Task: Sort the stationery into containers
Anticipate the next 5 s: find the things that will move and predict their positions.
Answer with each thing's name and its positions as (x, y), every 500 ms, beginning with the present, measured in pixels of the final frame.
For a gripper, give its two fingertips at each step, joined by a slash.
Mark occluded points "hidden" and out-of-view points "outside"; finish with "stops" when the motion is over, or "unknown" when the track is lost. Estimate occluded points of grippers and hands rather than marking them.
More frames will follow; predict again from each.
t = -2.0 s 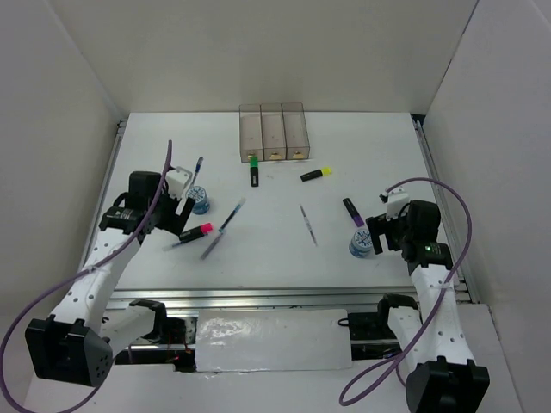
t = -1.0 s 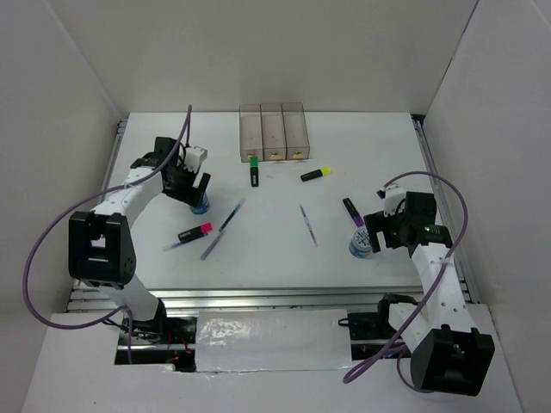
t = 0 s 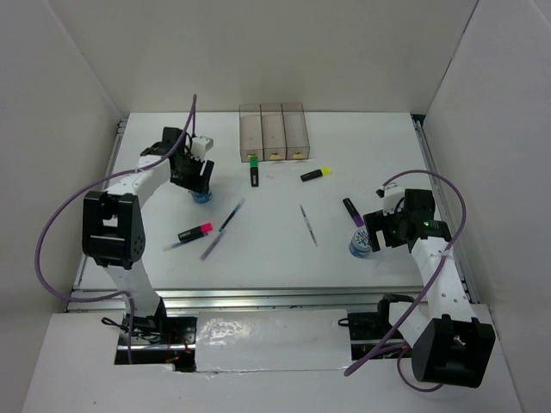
blue patterned jar: (200, 190) (241, 128) (249, 139) stops
robot's left gripper: (191, 185)/(208, 191) (228, 122)/(246, 130) (241, 133)/(258, 142) (242, 133)/(258, 141) (242, 138)/(258, 146) (240, 127)/(261, 137) (276, 135)/(291, 151) (342, 231)/(346, 254) (361, 230)/(367, 253) (363, 226)/(370, 250) (353, 226)/(361, 250)
robot's right gripper: (370, 242)/(397, 234) (369, 243)/(396, 235) (370, 240)/(397, 233) (371, 238)/(398, 231) (372, 237)/(399, 231) (372, 230)/(399, 224) (390, 211)/(418, 212) (403, 208)/(430, 211) (404, 205)/(430, 209) stops

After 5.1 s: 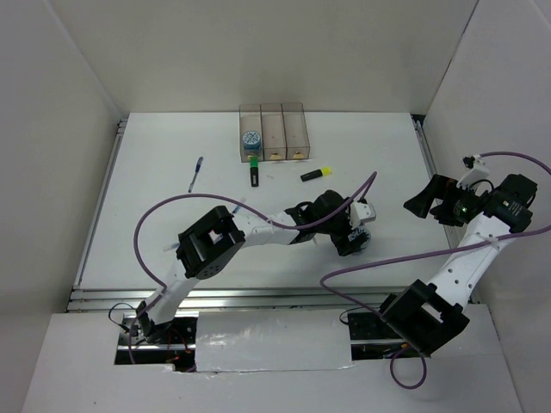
blue patterned jar: (358, 241) (358, 241) (358, 241) (358, 241) (354, 234) (319, 189) (275, 132) (262, 114) hidden (251, 122) (251, 127)
robot's left gripper: (353, 226)/(361, 250) (361, 222)/(370, 244) (361, 223)/(369, 247) (357, 225)/(366, 248) (355, 226)/(363, 244) (321, 193)/(334, 206) (256, 104)/(275, 110) (249, 105)/(267, 111) (238, 105)/(256, 110) (244, 114)/(261, 119) (243, 119)/(260, 125)
robot's right gripper: (406, 204)/(430, 210) (406, 204)/(429, 210) (406, 204)/(429, 210) (406, 204)/(429, 210) (406, 204)/(429, 211) (405, 205)/(427, 211) (378, 213)/(403, 215) (377, 212)/(403, 214) (375, 211)/(400, 213) (373, 212)/(398, 214) (370, 212)/(394, 214)

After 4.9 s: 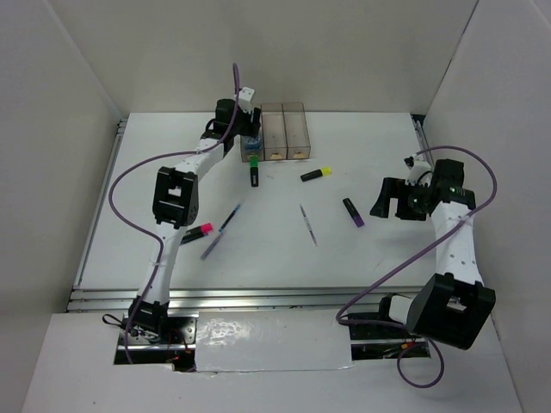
purple-capped highlighter: (353, 213) (353, 213) (353, 213) (353, 212) (350, 208) (320, 187) (305, 184) (297, 178) hidden hidden (275, 143)
robot's left gripper: (243, 118)/(260, 124) (240, 117)/(260, 124) (222, 86)/(244, 93) (182, 133)/(208, 137) (206, 170)/(230, 170) (276, 186)/(297, 193) (288, 188)/(307, 193) (300, 185)/(303, 186) (279, 133)/(283, 133) (273, 135)/(277, 135) (270, 132)/(285, 132)
robot's right gripper: (371, 212)/(395, 214) (362, 212)/(387, 212) (358, 211)/(377, 209) (350, 213)/(365, 210) (353, 210)/(354, 209) (311, 187)/(318, 186) (298, 182)/(304, 184) (299, 173)/(311, 180) (346, 162)/(358, 174) (340, 174)/(355, 177) (348, 174)/(364, 168)

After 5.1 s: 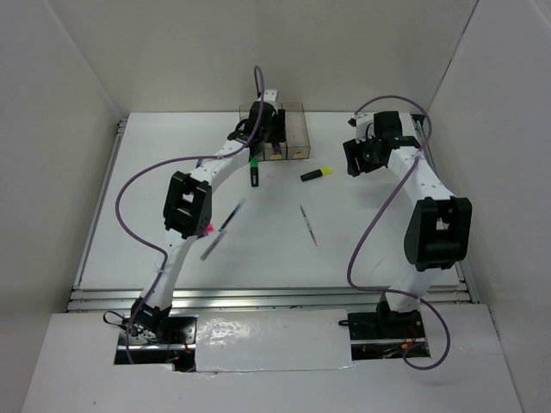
robot's left gripper: (271, 131)/(286, 132) (313, 162)/(321, 174) (305, 159)/(317, 176) (302, 171)/(314, 185) (308, 180)/(312, 185) (304, 172)/(307, 175) (299, 202)/(302, 204) (302, 212)/(304, 214) (303, 219)/(304, 220) (297, 211)/(299, 213) (198, 153)/(217, 150)
robot's right gripper: (349, 172)/(364, 166) (369, 165)/(383, 166) (369, 166)/(384, 168) (366, 170)/(381, 173) (367, 165)/(380, 165) (350, 164)/(361, 153) (321, 215)/(323, 192) (321, 228)/(319, 205) (317, 225)/(315, 209) (313, 218)/(313, 212) (297, 167)/(301, 164)

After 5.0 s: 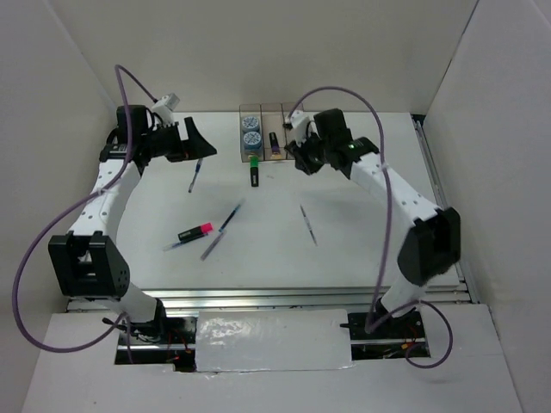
yellow-capped highlighter: hidden hidden (272, 131) (269, 142) stops
pink-capped highlighter: (195, 232) (195, 232) (195, 232) (195, 232) (195, 232) (195, 232) (195, 232) (194, 225) (191, 216) (189, 212) (186, 208)
blue pen with clear cap: (185, 242) (185, 242) (185, 242) (185, 242) (185, 242) (185, 242) (185, 242) (185, 236) (184, 228) stops
robot's left gripper: (198, 153)/(217, 150) (161, 174)/(185, 170) (156, 192)/(181, 188) (157, 193)/(183, 190) (183, 202)/(197, 208) (181, 222)/(194, 231) (179, 227)/(191, 236) (182, 226)/(191, 233) (180, 217)/(189, 222) (178, 214)/(187, 218) (172, 210)/(180, 213)
robot's right gripper: (297, 167)/(301, 164) (272, 135)/(276, 135) (267, 131)/(271, 130) (263, 125)/(278, 125) (283, 115)/(298, 114) (299, 131)/(314, 127) (305, 131)/(320, 128) (309, 129)/(324, 126) (309, 130)/(324, 127) stops

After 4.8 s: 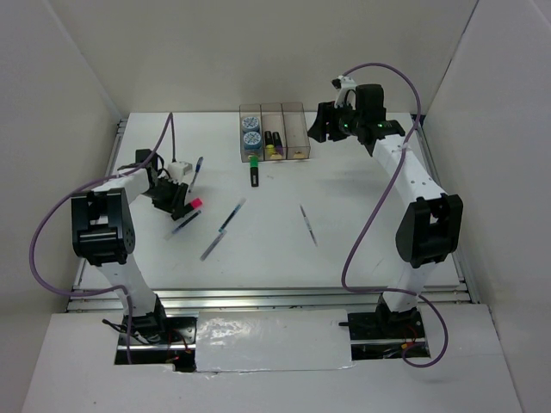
pink-capped highlighter: (187, 209) (184, 205) (185, 205) (195, 199) (227, 205) (247, 226) (250, 235) (252, 243) (252, 244) (253, 239) (254, 234)
robot's left gripper: (174, 212)/(183, 215) (174, 208)/(181, 211) (176, 208)/(182, 211) (187, 206)/(192, 208) (226, 216)/(230, 218) (241, 231)/(244, 232) (248, 237)/(248, 237) (231, 226)/(238, 233) (239, 226)/(246, 241) (247, 233)/(249, 246) (250, 228)/(253, 236)
robot's right gripper: (308, 133)/(323, 130) (302, 145)/(318, 137) (295, 152)/(310, 139) (290, 160)/(304, 143) (268, 211)/(268, 185) (261, 231)/(253, 209) (256, 229)/(251, 219) (274, 222)/(273, 204) (312, 204)/(324, 192) (323, 200)/(335, 194) (325, 199)/(337, 194)

